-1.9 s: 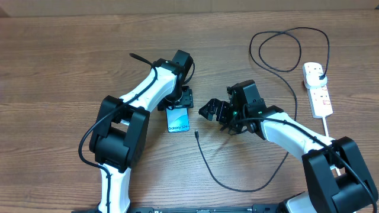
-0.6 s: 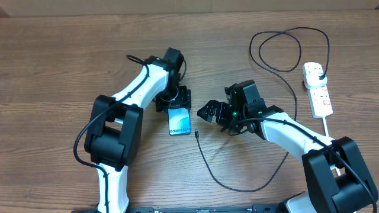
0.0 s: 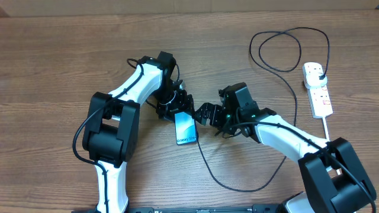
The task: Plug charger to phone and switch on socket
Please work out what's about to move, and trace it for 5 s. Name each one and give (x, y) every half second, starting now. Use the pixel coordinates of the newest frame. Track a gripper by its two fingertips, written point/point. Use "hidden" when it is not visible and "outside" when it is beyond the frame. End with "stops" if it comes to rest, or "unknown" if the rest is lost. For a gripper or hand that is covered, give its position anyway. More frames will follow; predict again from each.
Galaxy smartphone with blue screen: (185, 125) (188, 127) (191, 126) (192, 124) (194, 122) (194, 103) (194, 98) (194, 97) (195, 97) (193, 96) (186, 101)
robot's left gripper: (177, 120)/(194, 116) (181, 122)/(197, 117) (184, 123)/(200, 119) (186, 123)/(201, 119) (190, 122)/(206, 116) (204, 104)/(207, 97) (205, 103)/(207, 97) (202, 100)/(203, 93) (201, 99)/(202, 94) (199, 96)/(200, 93) (199, 94)/(199, 94)
robot's right gripper: (194, 117)/(213, 123) (180, 127)/(195, 130) (183, 128)/(194, 131) (188, 130)/(193, 131) (193, 127)/(193, 127) (193, 109)/(193, 109) (194, 105)/(194, 105) (194, 103)/(194, 103) (194, 104)/(194, 104) (193, 108)/(196, 110) (189, 106)/(193, 108)

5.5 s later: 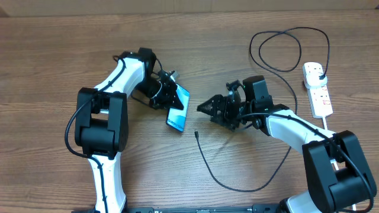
Galaxy smartphone with blue screen: (178, 108) (175, 100) (173, 103) (171, 106) (170, 109) (170, 110) (170, 100) (171, 86) (177, 90) (183, 93) (184, 94)
robot's left gripper: (182, 108)/(182, 108) (176, 100)/(176, 100) (172, 102)/(174, 102) (170, 107)/(174, 107) (170, 107)/(173, 107) (170, 109)/(172, 109) (176, 105)/(177, 105) (174, 88)/(175, 88) (185, 94)/(186, 94) (189, 95)/(189, 95) (188, 95)/(189, 95)
robot's right gripper: (200, 110)/(212, 119) (207, 110)/(224, 120) (207, 109)/(225, 120) (207, 109)/(225, 120) (207, 109)/(225, 120) (207, 109)/(225, 120) (208, 110)/(225, 121) (212, 113)/(221, 119) (215, 116)/(215, 116) stops

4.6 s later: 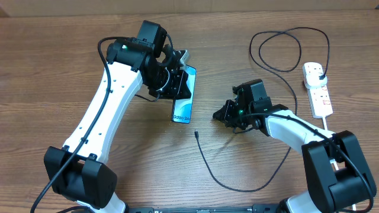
Galaxy smartphone with blue screen: (184, 94) (184, 94) (184, 96) (184, 100) (184, 112) (184, 118) stops
robot's left gripper: (189, 95)/(189, 95) (188, 95)/(189, 95) (188, 95)/(189, 95) (188, 100)/(188, 100) (187, 113)/(188, 113) (187, 119)/(188, 119) (187, 119)/(187, 119) (187, 119)/(187, 119) (186, 119)/(186, 119) (186, 119)/(186, 119) (183, 118)/(183, 118)

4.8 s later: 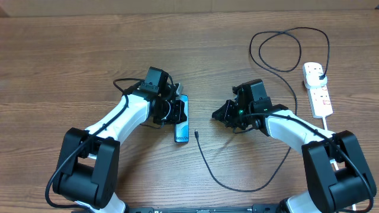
Galaxy smartphone with blue screen: (181, 118) (181, 118) (182, 118) (182, 118) (183, 117) (184, 116) (182, 109) (171, 99) (161, 95) (155, 94) (155, 94)
robot's left gripper: (185, 119)/(185, 118) (182, 116)/(182, 116) (184, 119)/(185, 119) (185, 118)/(185, 118) (185, 117)/(186, 117) (186, 117)/(186, 117) (188, 107)/(188, 107) (177, 98)/(177, 98) (160, 91)/(161, 91) stops
robot's right gripper: (215, 116)/(216, 117) (215, 116)/(216, 117) (215, 116)/(216, 117) (215, 116)/(216, 117) (215, 116)/(216, 117) (219, 126)/(219, 126) (216, 116)/(221, 117) (204, 122)/(217, 120) (196, 133)/(208, 130) (200, 137)/(206, 135) (210, 136)/(217, 135)

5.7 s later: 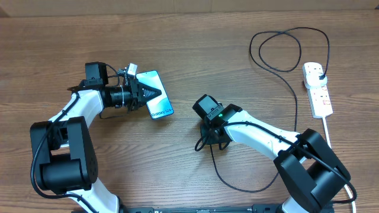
Galaxy smartphone with blue screen: (155, 95) (155, 95) (155, 95) (155, 91) (155, 86) (153, 78) (156, 77) (160, 77) (159, 77) (148, 73) (131, 80)
black charger cable: (275, 95) (275, 95) (275, 95) (276, 94) (273, 93) (270, 92) (267, 91) (266, 90) (265, 89) stops
robot's left gripper: (160, 93)/(160, 92) (160, 93)/(160, 93) (160, 93)/(160, 93) (161, 88)/(161, 88) (162, 84)/(162, 84) (159, 75)/(159, 75) (163, 74)/(163, 74) (169, 74)/(169, 74) (169, 76)/(169, 76) (158, 71)/(158, 71) (138, 79)/(138, 79)
robot's right gripper: (211, 138)/(216, 138) (210, 136)/(214, 136) (211, 135)/(212, 135) (212, 138)/(212, 138) (194, 138)/(194, 138) (188, 135)/(188, 135) (181, 138)/(181, 138) (176, 134)/(176, 134) (181, 125)/(181, 125) (193, 131)/(193, 131) (193, 142)/(203, 137)

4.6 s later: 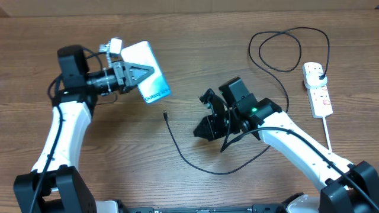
Galaxy smartphone with blue screen: (146, 72) (127, 82) (113, 85) (113, 86) stops
black charger cable: (263, 89) (263, 89) (263, 89) (263, 89) (264, 89) (270, 91) (280, 91) stops
robot's left gripper: (151, 71)/(151, 70) (131, 79)/(131, 79) (117, 82)/(117, 81) (118, 83)/(118, 83) stops
robot's right gripper: (197, 134)/(198, 134) (191, 138)/(202, 133) (171, 120)/(179, 116) (163, 116)/(171, 112) (171, 115)/(172, 114) (190, 121)/(190, 121) (227, 117)/(227, 117) (225, 118)/(229, 118) (223, 119)/(230, 119) (223, 119)/(228, 119) (224, 119)/(227, 119)

